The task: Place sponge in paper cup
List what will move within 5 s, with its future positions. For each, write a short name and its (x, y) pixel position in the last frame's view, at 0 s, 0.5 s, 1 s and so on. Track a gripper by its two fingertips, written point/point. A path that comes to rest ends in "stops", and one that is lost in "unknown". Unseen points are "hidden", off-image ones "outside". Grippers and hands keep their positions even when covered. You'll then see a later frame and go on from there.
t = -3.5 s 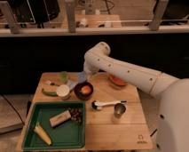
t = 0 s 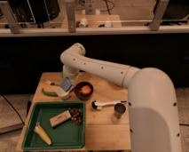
blue sponge: (66, 84) (64, 86) (65, 85) (63, 85) (61, 87) (61, 88) (61, 89) (61, 90) (60, 90) (59, 90) (57, 90)
robot's right gripper: (68, 82)/(67, 81) (66, 83)/(66, 82) (67, 83)/(66, 82) (65, 83)/(65, 82) (63, 85)/(62, 84) (61, 86)/(60, 86) (61, 87)/(60, 87) (61, 88)/(60, 88) (64, 90)/(57, 87) (69, 91)/(51, 86) (69, 91)/(51, 86)

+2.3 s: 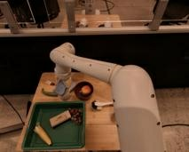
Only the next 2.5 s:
robot's right gripper: (62, 86)/(60, 85) (62, 87)/(60, 86) (62, 88)/(61, 87) (62, 89)/(59, 88) (67, 91)/(53, 87) (69, 91)/(51, 86)

